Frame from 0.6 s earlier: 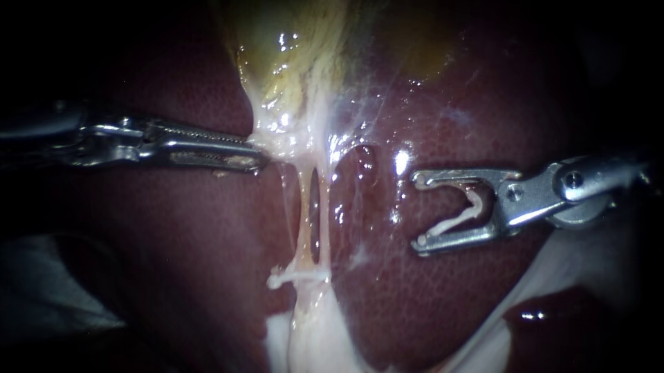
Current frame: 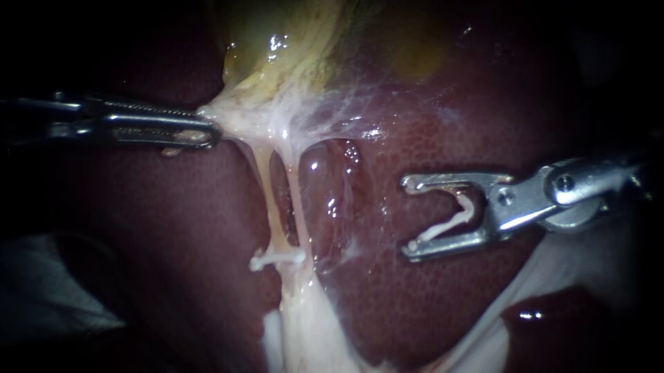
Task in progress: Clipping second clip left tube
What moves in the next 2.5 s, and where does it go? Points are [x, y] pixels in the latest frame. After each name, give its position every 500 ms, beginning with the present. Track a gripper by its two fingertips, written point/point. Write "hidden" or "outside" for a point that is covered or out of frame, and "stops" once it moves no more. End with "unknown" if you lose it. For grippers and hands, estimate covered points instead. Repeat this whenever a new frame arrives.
white surgical clip: [445, 212] [359, 245] [328, 245] [309, 249] [284, 257] [276, 270]
white surgical clip: [277, 258] [279, 261] [281, 260] [277, 263] [271, 267] [269, 276]
right gripper: [404, 183]/[404, 253] [319, 220]/[313, 282] [293, 221]/[287, 277] [272, 227]/[269, 279] [243, 236]/[245, 289] [233, 255]/[237, 305]

